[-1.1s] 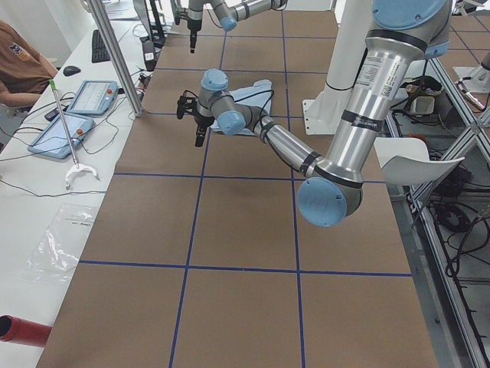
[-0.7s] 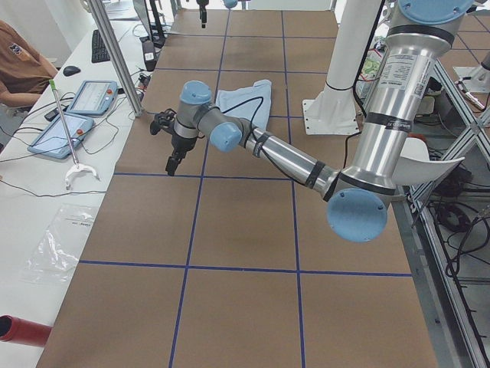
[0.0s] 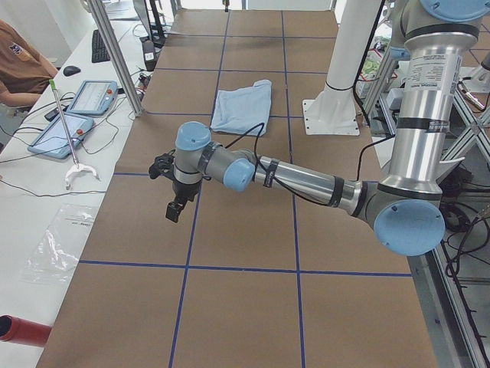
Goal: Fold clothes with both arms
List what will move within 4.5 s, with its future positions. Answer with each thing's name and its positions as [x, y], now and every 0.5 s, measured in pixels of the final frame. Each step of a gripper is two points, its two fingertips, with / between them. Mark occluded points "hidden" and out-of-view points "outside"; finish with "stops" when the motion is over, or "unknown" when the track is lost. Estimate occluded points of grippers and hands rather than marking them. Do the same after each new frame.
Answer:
robot's left gripper: [175, 220]/[190, 202] [186, 241]/[199, 220] [197, 267]/[209, 243] [208, 274]/[217, 247] [209, 272]/[217, 245] [207, 271]/[216, 243] [208, 269]/[215, 241] stops
robot's right gripper: [227, 12]/[224, 6] [239, 11]/[237, 4] [243, 11]/[244, 6] [246, 8]/[248, 4] stops

